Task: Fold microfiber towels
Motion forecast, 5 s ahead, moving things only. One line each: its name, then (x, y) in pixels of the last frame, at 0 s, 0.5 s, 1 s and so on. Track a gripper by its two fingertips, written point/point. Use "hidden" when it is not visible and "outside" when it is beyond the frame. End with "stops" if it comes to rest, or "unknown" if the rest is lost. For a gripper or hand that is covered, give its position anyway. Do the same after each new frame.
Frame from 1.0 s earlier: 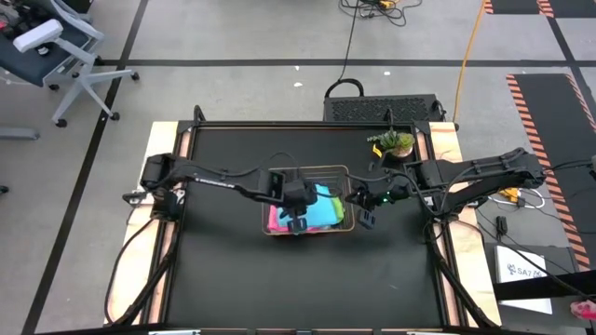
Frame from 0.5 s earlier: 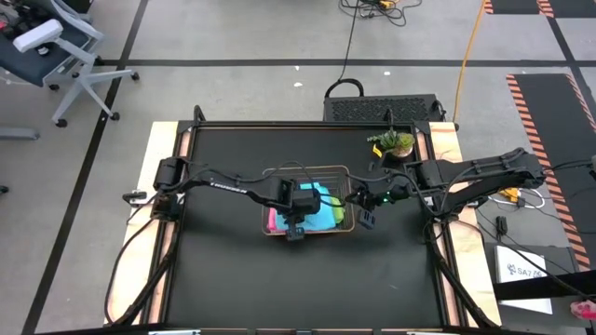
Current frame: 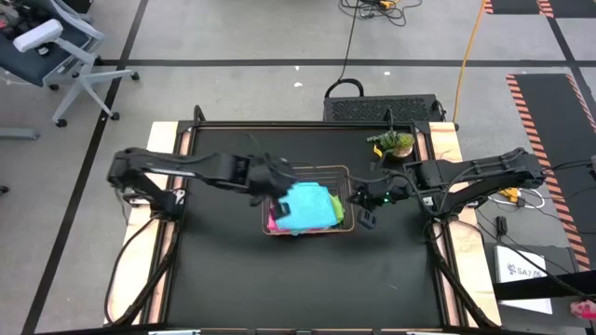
robot's left gripper: (295, 188)/(295, 191) (241, 185)/(242, 185) (233, 171)/(233, 171) (240, 180)/(240, 180) (238, 175)/(238, 175) (230, 181)/(230, 182) (236, 189)/(236, 190) (236, 184)/(236, 185) stops
robot's right gripper: (347, 200)/(347, 200) (368, 207)/(368, 207) (375, 181)/(375, 181) (376, 177)/(376, 177) (384, 159)/(384, 159) (378, 168)/(378, 168) (369, 178)/(369, 178) (371, 171)/(371, 171) (371, 169)/(371, 169) (373, 169)/(373, 169) (375, 179)/(375, 179)

